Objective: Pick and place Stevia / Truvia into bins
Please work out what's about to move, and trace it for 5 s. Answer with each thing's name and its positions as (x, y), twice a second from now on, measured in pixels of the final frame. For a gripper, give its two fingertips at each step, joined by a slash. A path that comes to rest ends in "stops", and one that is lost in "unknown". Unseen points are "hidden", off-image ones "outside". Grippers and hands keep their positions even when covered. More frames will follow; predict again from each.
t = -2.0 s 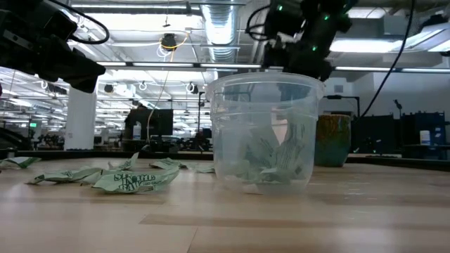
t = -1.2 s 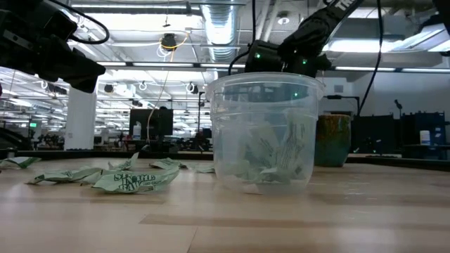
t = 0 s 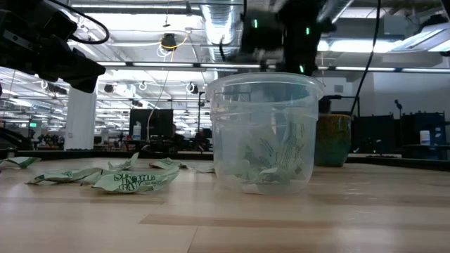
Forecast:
green sweetener packet: (283, 129) (273, 2) (257, 11) (259, 59) (247, 145) stops
robot's right gripper: (280, 138)/(280, 138) (273, 3)/(272, 4) (271, 28)/(271, 28) (276, 48)/(271, 51) (267, 37)/(260, 44) (289, 102)/(285, 104) (298, 84)/(293, 87) (272, 70)/(270, 73) (273, 98)/(270, 100) (269, 119)/(266, 121) (269, 116)/(264, 120)

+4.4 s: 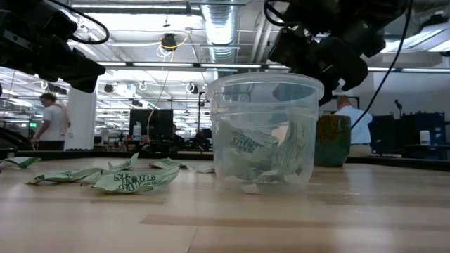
clear plastic tub: (265, 132) (265, 132) (265, 132) (260, 132) (248, 130) (235, 129) stops
green sweetener packet: (247, 145) (247, 145) (247, 145) (242, 145) (230, 144) (217, 144) stops
green sweetener packet: hidden hidden hidden hidden hidden hidden hidden hidden (259, 8) (266, 6) (240, 50)
robot's right gripper: (273, 123)/(270, 124) (268, 115)/(263, 119) (268, 136)/(263, 137) (266, 147)/(261, 148) (256, 145)/(252, 145) (246, 168)/(240, 166) (248, 173)/(244, 170) (256, 170)/(256, 169) (270, 79)/(270, 79) (272, 8)/(272, 8) (251, 44)/(249, 45)

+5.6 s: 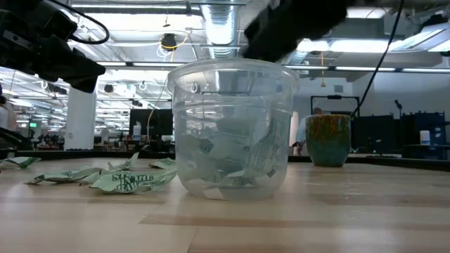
robot's left gripper: (102, 71)/(102, 71) (102, 71)/(102, 71) (102, 71)/(102, 71) (102, 71)/(102, 71) (102, 72)/(102, 72) (104, 72)/(104, 72) (107, 22)/(107, 22) outside (127, 41)/(117, 26) (116, 119)/(118, 115) (117, 157)/(122, 156)
robot's right gripper: (262, 46)/(250, 55) (292, 33)/(291, 35) (333, 23)/(330, 27) (349, 15)/(346, 19) (352, 12)/(348, 16) stops

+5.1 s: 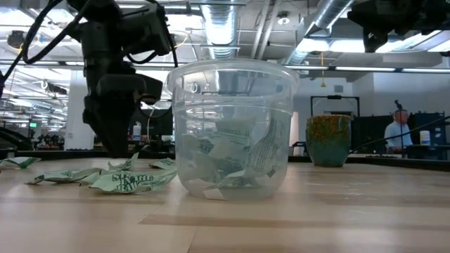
crumpled pale green sweetener packet: (124, 164) (124, 164) (127, 163) (156, 150) (214, 88) (222, 103) (224, 121) hidden hidden hidden hidden
robot's left gripper: (119, 157)/(124, 155) (123, 169)/(128, 169) (125, 172)/(126, 172) (161, 151)/(161, 151) (222, 79)/(222, 79) (231, 115)/(231, 115) (237, 120)/(239, 119) (216, 115)/(218, 107) (182, 92)/(180, 88) (164, 120)/(160, 119) (167, 126)/(159, 129)

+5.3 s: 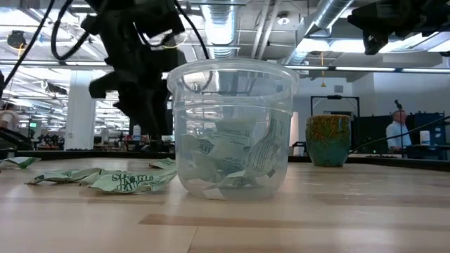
crumpled pale green sweetener packet: (166, 164) (165, 164) (165, 164) (171, 145) (219, 49) (231, 92) (229, 107) hidden hidden hidden hidden
robot's left gripper: (168, 135)/(159, 139) (166, 164)/(156, 170) (163, 168)/(159, 170) (174, 145)/(174, 145) (219, 53)/(219, 53) (234, 96)/(234, 96) (232, 107)/(232, 107) (230, 109)/(232, 107) (194, 112)/(194, 104) (159, 134)/(155, 132) (181, 147)/(175, 149)

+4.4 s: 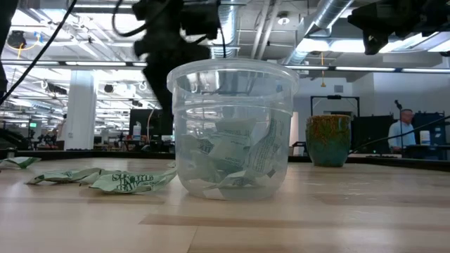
crumpled pale green sweetener packet: (191, 168) (191, 168) (191, 168) (191, 168) (190, 168) (202, 132) (218, 88) (226, 86) (227, 103) hidden hidden
robot's left gripper: (171, 122)/(167, 118) (179, 147)/(175, 149) (189, 145)/(183, 148) (185, 160)/(179, 164) (181, 169)/(175, 174) (188, 167)/(187, 167) (207, 102)/(207, 102) (224, 79)/(224, 79) (230, 107)/(230, 107) (229, 108)/(230, 107) (218, 96)/(218, 89)

